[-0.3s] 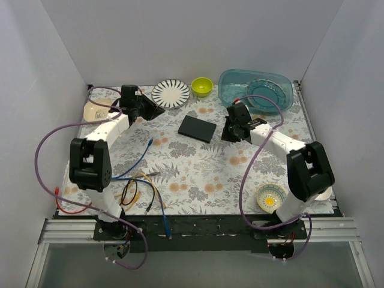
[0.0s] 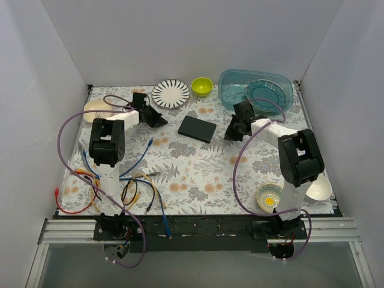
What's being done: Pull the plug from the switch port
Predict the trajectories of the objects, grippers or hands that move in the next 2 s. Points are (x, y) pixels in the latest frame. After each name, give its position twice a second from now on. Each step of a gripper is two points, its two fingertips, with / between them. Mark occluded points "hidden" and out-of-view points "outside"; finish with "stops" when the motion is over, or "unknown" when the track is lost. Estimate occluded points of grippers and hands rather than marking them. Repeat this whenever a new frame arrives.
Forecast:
black network switch: (197, 129) (195, 131) (194, 142) (194, 146) (194, 147)
robot's left gripper: (167, 122)/(167, 122) (180, 124)/(180, 123) (176, 146)/(177, 145) (172, 152)/(173, 151) (150, 149)/(165, 135)
robot's right gripper: (225, 138)/(225, 138) (212, 136)/(212, 136) (213, 146)/(213, 146) (216, 163)/(216, 163) (219, 141)/(219, 141)

